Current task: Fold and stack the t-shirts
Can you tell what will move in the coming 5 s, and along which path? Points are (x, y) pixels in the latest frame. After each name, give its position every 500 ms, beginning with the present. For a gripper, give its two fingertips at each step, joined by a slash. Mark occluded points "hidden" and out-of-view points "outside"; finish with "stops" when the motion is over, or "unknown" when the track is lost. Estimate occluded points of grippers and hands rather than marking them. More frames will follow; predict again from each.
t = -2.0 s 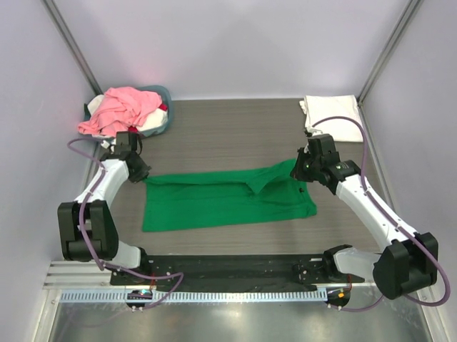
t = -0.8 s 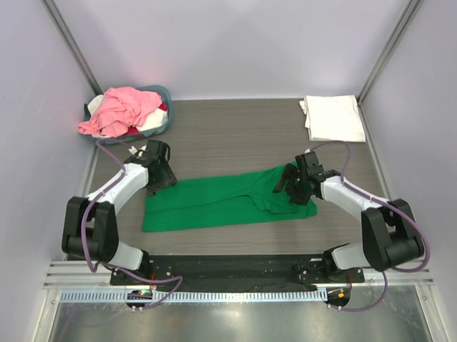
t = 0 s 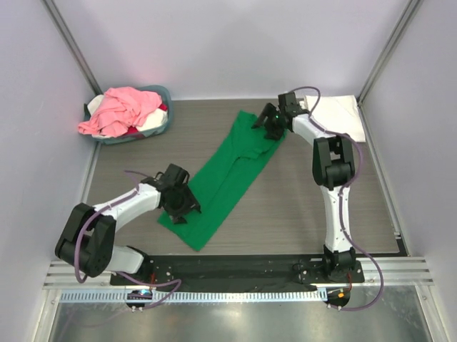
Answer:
green t-shirt: (222, 179) (227, 179) (228, 179) (228, 179) (228, 179) (228, 179) (228, 179) (230, 177) (231, 172) (231, 158) (231, 155)
robot's left gripper: (189, 221)/(201, 212) (226, 231)/(238, 221) (222, 204)/(239, 194) (184, 217)/(200, 207) (186, 230)/(201, 222) (188, 243)/(201, 235) (195, 244)/(204, 238) (202, 242)/(202, 242) (208, 218)/(208, 218) (207, 180)/(207, 180) (208, 165)/(208, 165)
robot's right gripper: (252, 128)/(264, 136) (229, 116)/(239, 123) (229, 111)/(242, 119) (243, 176)/(260, 182) (251, 237)/(259, 240) (248, 242)/(253, 244) (249, 245)/(253, 246) (255, 247)/(255, 247) (260, 227)/(260, 227) (260, 176)/(260, 176) (259, 159)/(259, 159)

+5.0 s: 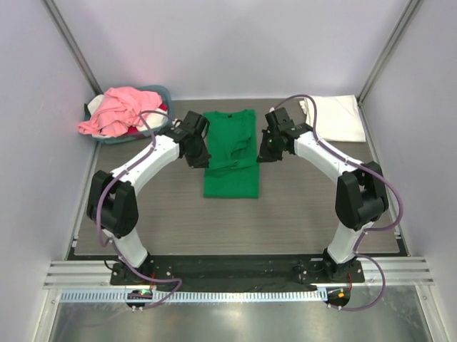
robot's left gripper: (208, 166)/(208, 166) (208, 164)/(208, 164) (198, 145)/(210, 139) (201, 174)/(209, 170) (216, 185)/(221, 182) (212, 194)/(217, 192) (212, 194)/(216, 192) (206, 196)/(214, 192) (194, 193)/(205, 188) (192, 202)/(201, 198) (194, 205)/(201, 201)
robot's right gripper: (259, 160)/(259, 160) (258, 160)/(258, 160) (249, 137)/(261, 140) (237, 171)/(237, 171) (235, 190)/(235, 190) (245, 192)/(250, 194) (254, 194)/(258, 196) (264, 199)/(270, 202) (259, 203)/(265, 206) (248, 203)/(255, 206) (246, 203)/(249, 204)

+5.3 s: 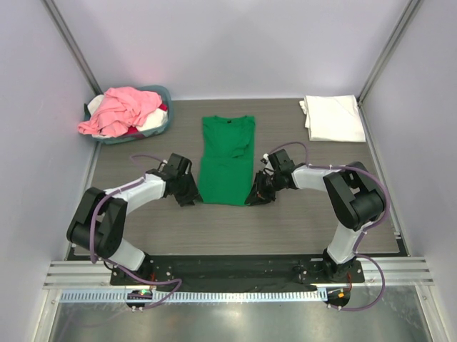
green t-shirt: (226, 161) (225, 162) (225, 168) (222, 183) (221, 181) (223, 178) (224, 171) (224, 170) (227, 171) (220, 174) (216, 175)
robot's left gripper: (196, 203)/(202, 199) (200, 199)/(200, 199) (198, 202)/(198, 202) (188, 202)/(188, 202) (187, 178)/(187, 178) (193, 160)/(193, 160) (187, 149)/(197, 142) (199, 161)/(208, 156) (213, 190)/(218, 187) (205, 188)/(210, 187) (174, 177)/(194, 174)
robot's right gripper: (246, 203)/(249, 205) (247, 204)/(247, 204) (252, 208)/(252, 208) (254, 205)/(254, 205) (252, 175)/(253, 175) (252, 159)/(252, 159) (243, 140)/(254, 142) (234, 168)/(237, 168) (240, 194)/(240, 194) (247, 205)/(247, 206) (244, 182)/(262, 186)

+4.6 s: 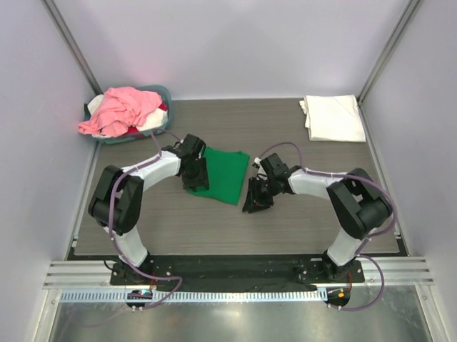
green t-shirt: (216, 175) (216, 175) (216, 175) (216, 175) (232, 171) (293, 151) (316, 131) (319, 115) (323, 116) (325, 113) (328, 115)
robot's left gripper: (198, 190)/(208, 188) (166, 180)/(186, 177) (151, 197)/(171, 193) (150, 195)/(169, 191) (146, 193)/(164, 188) (139, 197)/(157, 191) stops
robot's right gripper: (244, 210)/(249, 211) (246, 172)/(263, 178) (244, 158)/(254, 162) (241, 161)/(245, 163) (257, 157)/(257, 157) (311, 130)/(311, 130) (328, 105)/(329, 105) (335, 89)/(335, 89) (336, 90)/(336, 90) (342, 86)/(342, 86) (341, 88)/(341, 88)

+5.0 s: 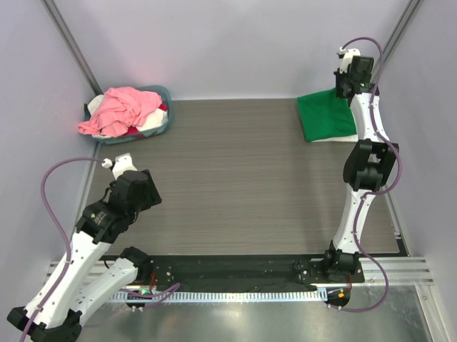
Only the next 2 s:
robot's right gripper: (341, 88)/(341, 88) (350, 95)/(350, 95) (351, 84)/(373, 89) (358, 52)/(383, 66) (239, 183)/(260, 182)

